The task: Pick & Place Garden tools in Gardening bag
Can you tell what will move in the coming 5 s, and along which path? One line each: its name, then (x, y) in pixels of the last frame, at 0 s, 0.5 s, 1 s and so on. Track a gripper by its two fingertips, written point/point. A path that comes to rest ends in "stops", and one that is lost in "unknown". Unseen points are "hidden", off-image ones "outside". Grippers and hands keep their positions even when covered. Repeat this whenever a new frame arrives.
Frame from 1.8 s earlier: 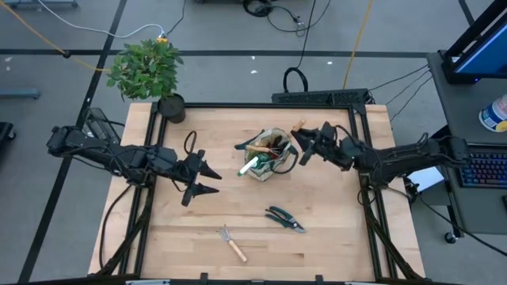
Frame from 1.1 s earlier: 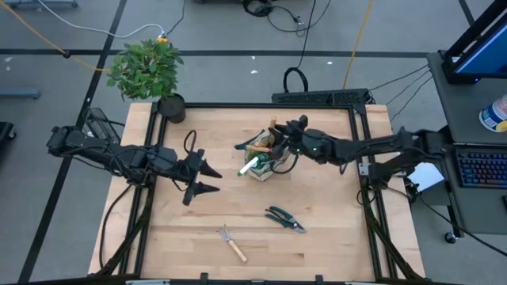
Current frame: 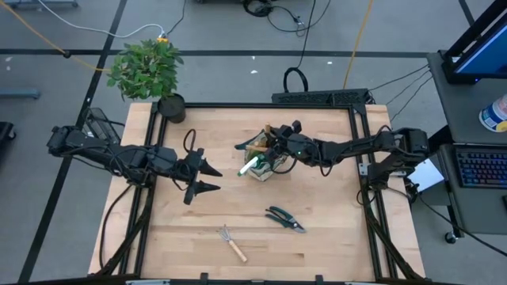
robot's left gripper: (222, 176)/(220, 187) (222, 176)/(220, 188) (222, 176)/(220, 187) (223, 175)/(221, 187) (218, 194)/(214, 204) (208, 214)/(202, 225) (225, 219)/(220, 233) (243, 239)/(237, 252) (243, 249)/(237, 262) stops
robot's right gripper: (265, 132)/(268, 130) (263, 134)/(269, 128) (269, 124)/(277, 116) (281, 134)/(287, 125) (281, 144)/(287, 134) (281, 146)/(286, 136) stops

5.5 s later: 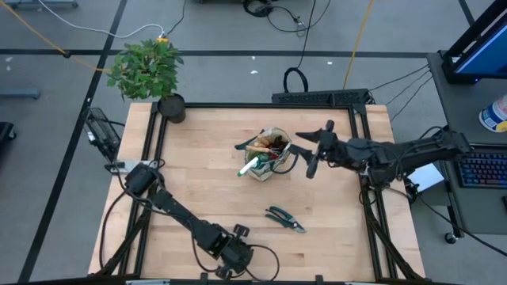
wooden-handled hand rake: hidden hidden hidden (276, 158) (276, 134) stops
robot's left gripper: (243, 251)/(241, 255) (246, 237)/(246, 241) (270, 202)/(271, 206) (284, 152)/(285, 156) (286, 120)/(288, 124) (277, 115)/(278, 118) (282, 126)/(283, 129) (283, 129)/(284, 133) (283, 130)/(284, 134) (283, 131)/(284, 135) (281, 125)/(284, 135)
robot's right gripper: (291, 144)/(295, 134) (296, 144)/(300, 134) (297, 146)/(302, 136) (297, 147)/(302, 137) (298, 148)/(302, 138) (297, 147)/(302, 136) (287, 129)/(293, 119) (280, 129)/(286, 117) (274, 130)/(278, 120) (275, 127)/(276, 124) (277, 124)/(278, 121)

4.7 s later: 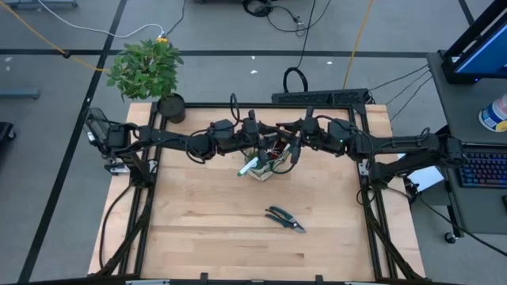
wooden-handled hand rake: (276, 137) (279, 136) (283, 135) (276, 138) (273, 139) (273, 139) (270, 141) (267, 142) (265, 143) stops
robot's left gripper: (283, 130)/(284, 135) (280, 124)/(285, 137) (276, 129)/(280, 142) (253, 137)/(255, 151) (248, 146)/(250, 160) (248, 145)/(250, 160) (248, 145)/(250, 160) (248, 149)/(250, 163) (248, 149)/(250, 163) (248, 149)/(250, 163) (247, 158)/(248, 173)
robot's right gripper: (275, 127)/(276, 124) (278, 122)/(279, 119) (288, 118)/(289, 115) (277, 125)/(278, 122) (269, 130)/(271, 127) (269, 129)/(270, 126) (266, 138)/(267, 135) (265, 145)/(267, 139) (268, 140)/(271, 131) (275, 150)/(276, 140) (277, 176)/(276, 166)

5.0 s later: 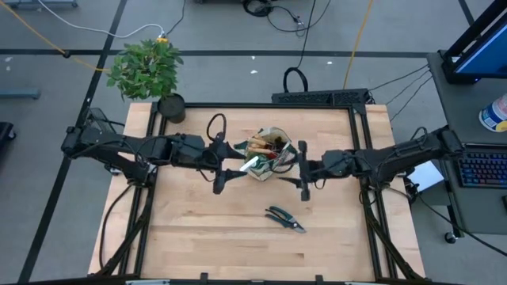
green pruning shears: (285, 219) (285, 219) (285, 219) (285, 219) (287, 219) (288, 215) (289, 210) (271, 212) (261, 204) (269, 195) (275, 179)
robot's left gripper: (247, 158)/(248, 173) (243, 174)/(242, 190) (220, 188)/(218, 204) (202, 195)/(196, 211) (197, 197)/(192, 212) stops
robot's right gripper: (277, 176)/(276, 166) (283, 206)/(280, 195) (283, 218)/(281, 207) (280, 212)/(281, 203) (282, 211)/(284, 202) (282, 210)/(285, 202) (280, 202)/(281, 200) (264, 208)/(264, 206) (253, 194)/(253, 192) (268, 189)/(267, 186) (270, 168)/(270, 165)

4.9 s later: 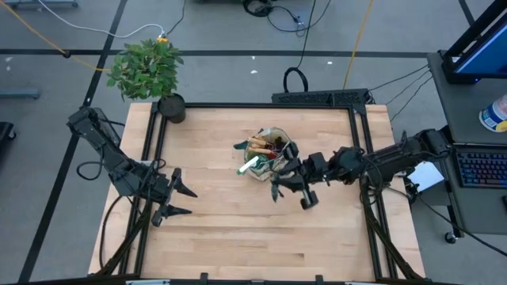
green pruning shears: (276, 187) (269, 150) (266, 136) (265, 138) (264, 141) (262, 144) stops
robot's left gripper: (197, 198)/(191, 213) (198, 197)/(192, 212) (198, 197)/(192, 212) (198, 197)/(192, 212) (198, 197)/(192, 212) (198, 197)/(192, 212) (198, 198)/(192, 212) (198, 198)/(192, 212) (198, 198)/(192, 212) (197, 196)/(190, 211) (194, 180)/(188, 195)
robot's right gripper: (273, 180)/(272, 176) (263, 136)/(263, 133) (260, 126)/(261, 124) (260, 133)/(261, 130) (260, 135)/(261, 133) (261, 142)/(261, 140) (262, 142)/(262, 138) (262, 142)/(262, 135) (264, 128)/(267, 123) (269, 138)/(269, 138) (277, 151)/(277, 151)

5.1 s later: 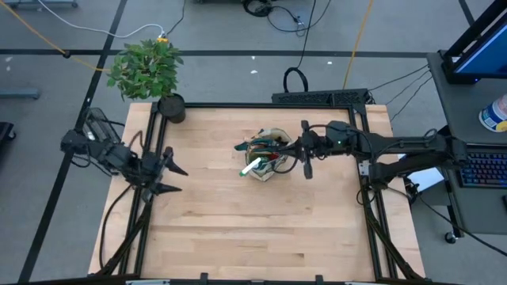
robot's left gripper: (190, 177)/(183, 191) (181, 170)/(175, 185) (179, 168)/(174, 182) (182, 167)/(177, 182) (190, 172)/(186, 187) stops
robot's right gripper: (279, 151)/(279, 151) (290, 154)/(290, 154) (311, 148)/(311, 148) (322, 146)/(322, 146) (318, 151)/(318, 151) (318, 154)/(318, 154) (319, 155)/(319, 155) (320, 157)/(320, 157) (320, 163)/(320, 163) stops

